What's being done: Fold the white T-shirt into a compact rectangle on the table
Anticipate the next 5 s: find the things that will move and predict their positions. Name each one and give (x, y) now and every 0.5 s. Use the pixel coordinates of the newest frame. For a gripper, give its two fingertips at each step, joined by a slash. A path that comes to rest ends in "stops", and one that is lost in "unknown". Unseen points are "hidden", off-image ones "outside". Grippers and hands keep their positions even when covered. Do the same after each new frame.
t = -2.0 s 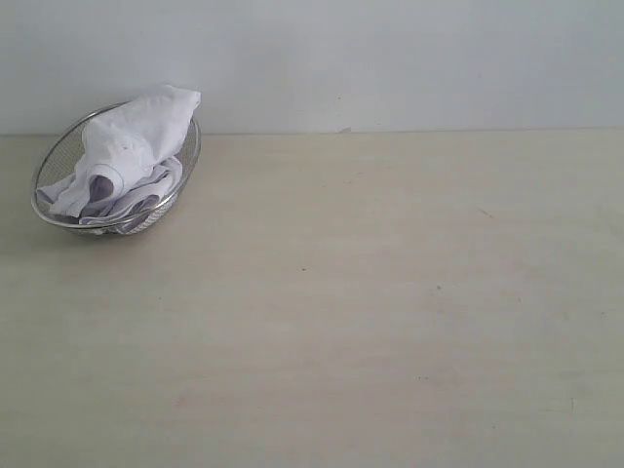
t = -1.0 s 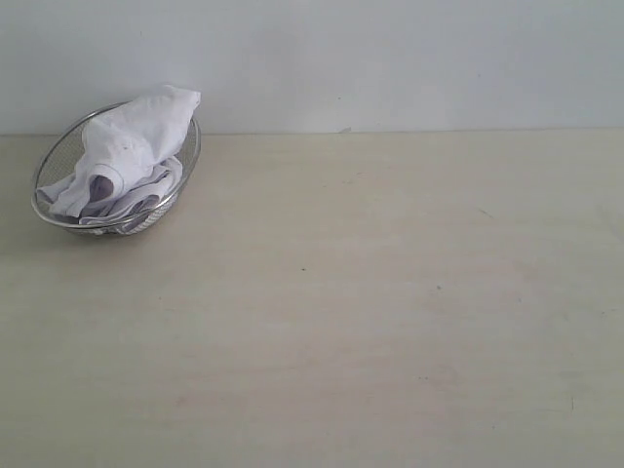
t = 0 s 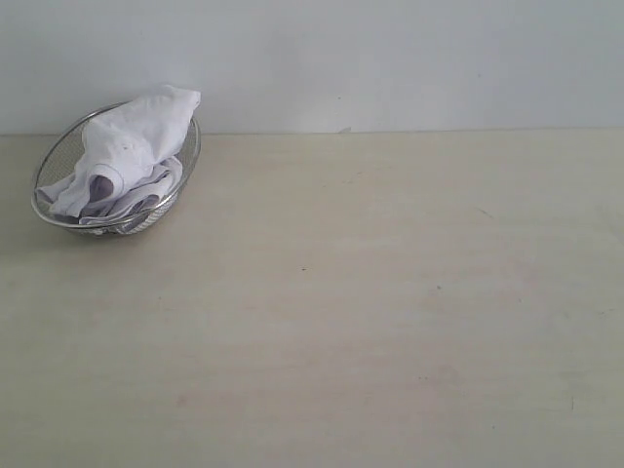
white T-shirt: (125, 161) (125, 161) (125, 161) (125, 161) (125, 161) (125, 161) (125, 161) (128, 162) (140, 158) (143, 144) (154, 85)
wire mesh basket: (116, 168) (116, 168) (116, 168) (116, 168) (116, 168) (116, 168) (116, 168) (120, 168) (134, 167) stops
robot's left gripper: outside outside outside (1, 93)/(6, 94) (60, 90)/(64, 90) (88, 131)/(91, 131) (59, 127)/(110, 115) (96, 193)/(154, 175) (127, 192)/(141, 187) (116, 159)/(130, 155) (89, 3)/outside
robot's right gripper: outside outside outside outside (483, 144)/(483, 143) (423, 211)/(423, 211) (419, 223)/(419, 223) (419, 224)/(419, 224) (418, 223)/(418, 223) (418, 224)/(418, 224) (416, 220)/(416, 219)

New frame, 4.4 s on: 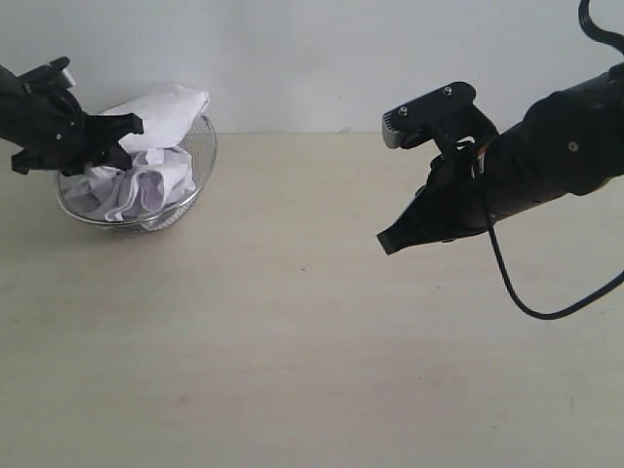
white T-shirt: (140, 156) (152, 96) (176, 68) (250, 165) (324, 261) (324, 279) (324, 279) (324, 279) (324, 279) (324, 279) (329, 228)
robot's left gripper: (119, 171)/(133, 166) (99, 39)/(114, 36) outside (286, 130)/(303, 133) (310, 218)/(329, 225) (315, 157)/(344, 163) (168, 84)/(172, 85) (86, 109)/(90, 109) (87, 107)/(90, 108) (87, 107)/(91, 107) (100, 104)/(104, 104)
robot's right gripper: (418, 224)/(418, 224) (418, 224)/(418, 224) (427, 204)/(427, 204) (534, 169)/(534, 169) (534, 174)/(535, 174) (464, 202)/(464, 202) (306, 254)/(321, 237) (231, 334)/(267, 288) (232, 307)/(270, 267) (273, 304)/(274, 303) (368, 84)/(368, 84)

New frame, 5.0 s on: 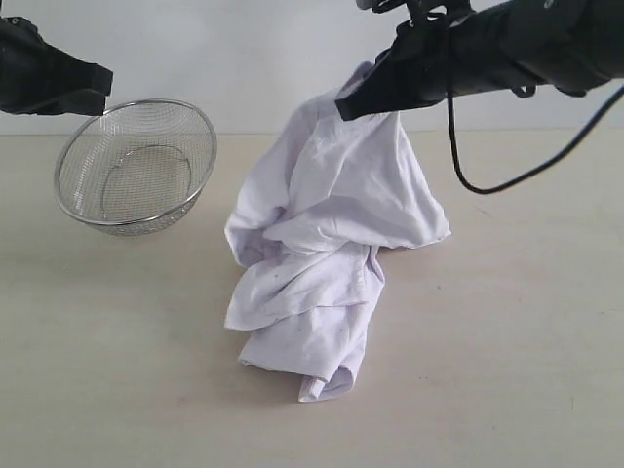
white T-shirt: (329, 228) (326, 198) (326, 218) (327, 238) (327, 238) (327, 238) (327, 238) (320, 239) (348, 227) (412, 234) (464, 268)
robot's left gripper: (100, 104)/(104, 104) (135, 139)/(138, 139) (164, 144)/(167, 144) (164, 144)/(167, 145) (154, 211)/(158, 212) (92, 236)/(96, 236) (105, 258)/(109, 258) (105, 258)/(109, 259) (113, 259)/(117, 259) (146, 243)/(150, 244) (168, 264)/(171, 265)
robot's right gripper: (368, 84)/(368, 84) (340, 10)/(340, 9) outside (379, 12)/(383, 12) (365, 199)/(365, 199) (365, 291)/(374, 286) (338, 274)/(373, 260) (317, 282)/(335, 280) (380, 165)/(381, 164) outside outside

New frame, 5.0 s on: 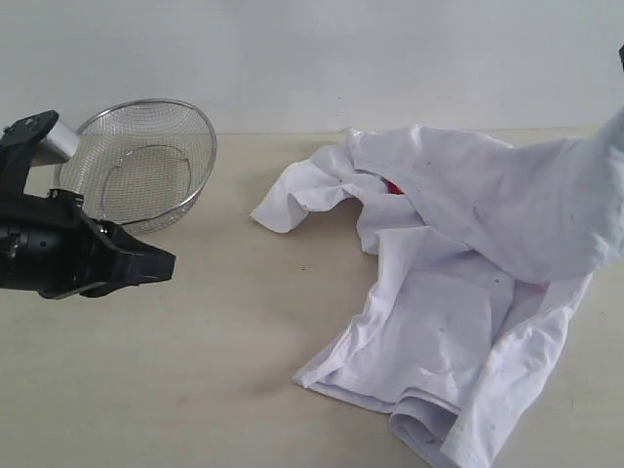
white T-shirt: (464, 268) (462, 273) (462, 273) (462, 273) (459, 273) (452, 274) (452, 274) (451, 275) (442, 279) (421, 290) (416, 294)
robot's left gripper: (168, 264)/(171, 265) (262, 287)/(265, 288) (355, 318)/(358, 320) (384, 350)/(387, 352) (351, 330)/(354, 332) (325, 312)/(328, 313) (293, 317)/(296, 319) (326, 316)/(329, 319) (318, 342)/(321, 344) (214, 354)/(217, 355) (220, 301)/(223, 302)
robot's right gripper: outside outside (511, 257)/(512, 257) (481, 309)/(481, 309) (481, 310)/(482, 310) (482, 315)/(482, 315) (480, 308)/(480, 308) (480, 292)/(480, 292) (481, 297)/(481, 297) (475, 330)/(475, 330) (449, 351)/(449, 351)

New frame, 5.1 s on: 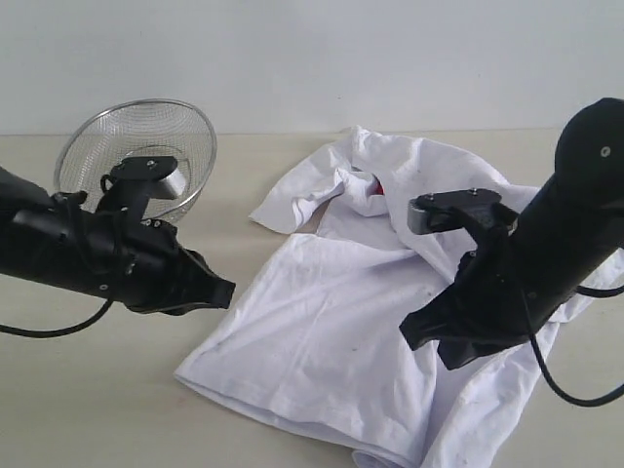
white T-shirt: (415, 294) (402, 305) (389, 316) (375, 327) (371, 337) (371, 339) (371, 339) (371, 339) (367, 337) (371, 314) (379, 312)
robot's left gripper: (227, 297)/(231, 298) (242, 359)/(245, 360) (217, 394)/(221, 395) outside outside (179, 371)/(182, 372) (249, 292)/(252, 293) (256, 327)/(258, 328) (241, 337)/(243, 338) (194, 361)/(198, 361) (194, 311)/(197, 311)
robot's right gripper: (444, 359)/(444, 359) (434, 397)/(435, 397) (444, 414)/(444, 414) (466, 417)/(466, 417) (551, 427)/(551, 427) (455, 316)/(459, 314) (375, 281)/(415, 260) (338, 309)/(373, 284) (404, 213)/(404, 212) (500, 123)/(500, 123) (477, 117)/(518, 89)

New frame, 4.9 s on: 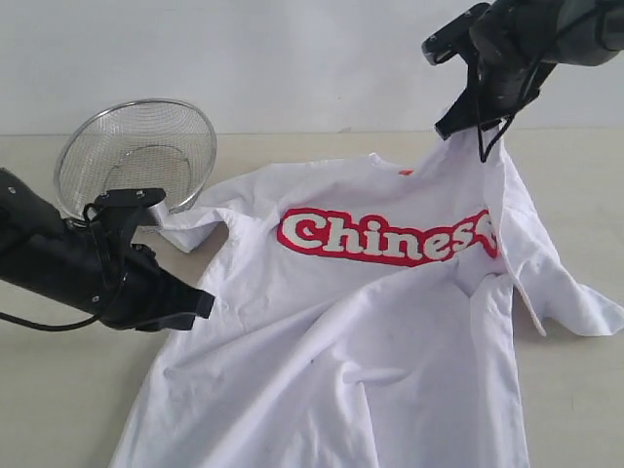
white T-shirt: (371, 316) (413, 296) (410, 305) (407, 314) (405, 320) (405, 320) (405, 320) (405, 320) (404, 320) (394, 313) (394, 313)
wire mesh basket: (136, 167) (136, 167) (136, 167) (136, 167) (136, 167) (136, 167) (137, 166) (139, 166) (127, 169) (76, 168) (78, 167)
robot's left gripper: (190, 323)/(193, 324) (210, 256)/(213, 257) (219, 262)/(221, 262) (256, 209)/(259, 210) (294, 163)/(296, 164) (277, 182)/(279, 183) (276, 167)/(279, 168) (276, 193)/(278, 194) (255, 194)/(257, 195) (206, 185)/(208, 186) (263, 145)/(265, 146)
robot's right gripper: (481, 123)/(500, 110) (558, 54)/(564, 50) (495, 96)/(560, 45) (409, 171)/(462, 155) (375, 159)/(378, 159) (374, 253)/(377, 252) (423, 310)/(426, 309) (433, 319)/(436, 318) (436, 314)/(440, 313) (461, 301)/(464, 300) (448, 213)/(450, 213)

